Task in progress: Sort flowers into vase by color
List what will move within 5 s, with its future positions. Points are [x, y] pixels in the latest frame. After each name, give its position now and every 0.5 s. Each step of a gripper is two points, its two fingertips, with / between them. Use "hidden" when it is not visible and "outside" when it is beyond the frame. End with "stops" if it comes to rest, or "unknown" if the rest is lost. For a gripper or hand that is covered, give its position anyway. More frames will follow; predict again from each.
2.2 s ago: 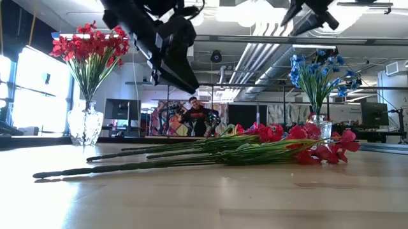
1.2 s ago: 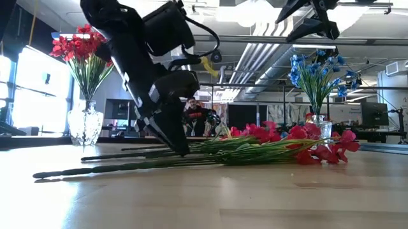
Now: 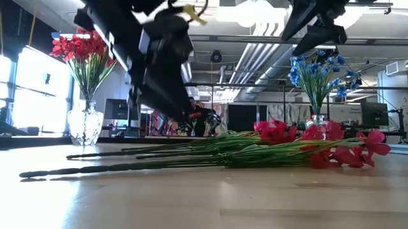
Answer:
red artificial flower bunch: [261, 156] [261, 156] [261, 156] [265, 156] [269, 157] [281, 158] [295, 160] stops
red artificial flower bunch: [223, 142] [224, 142] [227, 142] [239, 138] [250, 134] [258, 139] [261, 147] stops
blue artificial flower bunch: [233, 148] [233, 148] [235, 147] [242, 142] [249, 137] [254, 81] [256, 5] hidden [214, 2] hidden [324, 37]
robot's left gripper: [184, 117]/[191, 109] [182, 155]/[187, 153] [193, 141]/[197, 141] [192, 148]/[195, 148] [189, 159]/[190, 159] [221, 28]/[221, 28] [228, 7]/[228, 7] outside outside [223, 15]/[223, 14] [213, 54]/[214, 46]
robot's right gripper: [284, 44]/[295, 57] [287, 46]/[297, 60] [291, 51]/[301, 63] [291, 51]/[301, 63] [290, 51]/[302, 63] [292, 23]/[302, 40] outside outside outside outside [299, 36]/[299, 36]

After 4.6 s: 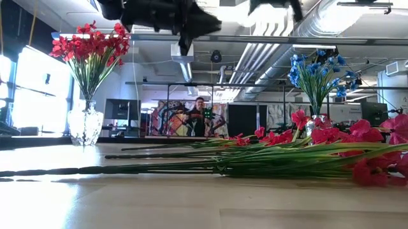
blue artificial flower bunch: hidden [324, 37] [327, 39] [329, 45] [323, 51] [317, 62] [316, 77] [319, 71] [315, 46] [319, 49] [318, 51]
robot's left gripper: [222, 27]/[222, 23] [213, 53]/[215, 45] [212, 56]/[215, 49] [212, 57]/[214, 50] [209, 62]/[211, 56] [206, 66]/[209, 61] [200, 75]/[203, 70] [185, 92]/[187, 90] [177, 136]/[181, 137] [176, 152]/[178, 152] [176, 153]/[176, 153]
robot's right gripper: [250, 3]/[250, 3] [311, 41]/[311, 41] [329, 43]/[329, 43] [329, 52]/[329, 52] [322, 53]/[322, 53] [318, 67]/[318, 67] [309, 80]/[320, 79] [310, 67]/[324, 68] [304, 32]/[317, 36] [301, 22]/[313, 27] [313, 26]/[316, 27]

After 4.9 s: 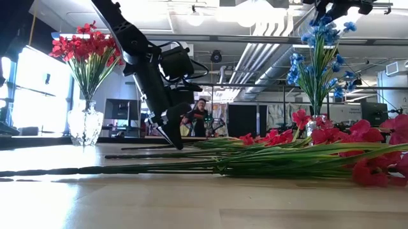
blue artificial flower bunch: [322, 53] [300, 41] [278, 29] [256, 17] [238, 9] [238, 7] [225, 1] [215, 3] [219, 3] [247, 9] [276, 21]
robot's left gripper: [177, 153]/[177, 153] [173, 147]/[175, 147] [200, 91]/[207, 84] [224, 60]/[230, 51] [229, 53]/[233, 48] [232, 47]/[232, 47] [225, 29]/[225, 29] [228, 14]/[228, 14] [229, 9]/[229, 9] [216, 45]/[217, 39] [195, 34]/[196, 31]
robot's right gripper: [312, 25]/[318, 26] [306, 29]/[306, 29] [292, 21]/[292, 21] outside outside outside outside outside outside [247, 16]/[247, 16] [274, 40]/[274, 40]

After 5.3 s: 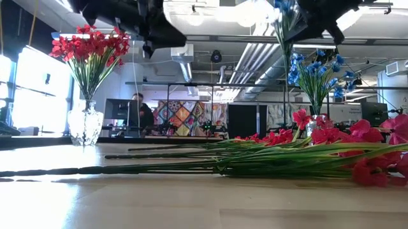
blue artificial flower bunch: [287, 27] [304, 37] [315, 52] [317, 66] [315, 70] stops
robot's left gripper: [187, 44]/[187, 41] [183, 52]/[184, 49] [181, 57]/[182, 54] [180, 58]/[181, 55] [179, 59]/[181, 57] [170, 73]/[172, 70] [178, 86]/[179, 84] [181, 100]/[182, 98] [184, 98]/[185, 96] [185, 102]/[189, 96] [188, 112]/[193, 107]
robot's right gripper: [285, 42]/[285, 42] [303, 48]/[303, 48] [317, 59]/[317, 59] [318, 75]/[318, 75] [309, 84]/[319, 87] [296, 55]/[310, 62] [285, 6]/[295, 18] [260, 0]/[269, 15] outside/[255, 8] outside/[239, 9] outside/[236, 13]

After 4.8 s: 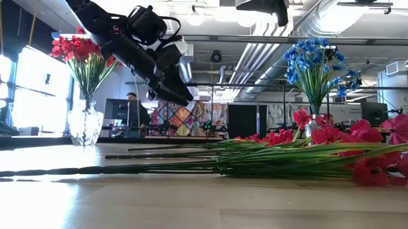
red artificial flower bunch: [215, 144] [215, 144] [218, 144] [216, 106] [214, 58] [210, 41] [206, 32] [202, 23] [158, 14] [105, 6] [67, 5]
robot's left gripper: [188, 105]/[192, 99] [186, 123]/[190, 122] [179, 153]/[182, 154] [183, 124]/[183, 124] [181, 64]/[181, 64] [185, 52]/[185, 52] [180, 57]/[182, 51] [131, 26]/[128, 8] outside outside outside
robot's right gripper: outside/[236, 8] outside/[237, 17] [235, 12]/[245, 33] [224, 57]/[237, 76] [206, 31]/[214, 50] [206, 36]/[211, 49] [208, 39]/[208, 40] [203, 22]/[203, 22] [184, 16]/[184, 16] outside outside

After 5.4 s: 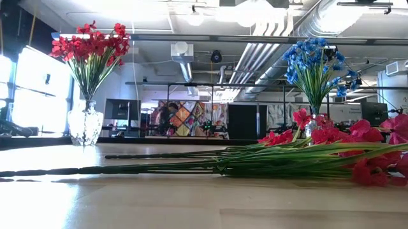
red artificial flower bunch: hidden hidden hidden [48, 8] [35, 6] [47, 8] [37, 9] [32, 11] [45, 18] [45, 17] [36, 10]
purple ribbed glass vase: hidden hidden hidden hidden hidden hidden hidden hidden [1, 117] [2, 122] [3, 130]
robot's left gripper: outside outside outside outside outside [7, 9]/[6, 8] [21, 19]/[21, 19] [29, 23]/[29, 23] [36, 25]/[36, 24] [37, 26]/[31, 19] [44, 19]/[41, 13]
robot's right gripper: outside outside outside outside outside outside outside outside [56, 19]/[57, 19] outside/[52, 13] outside

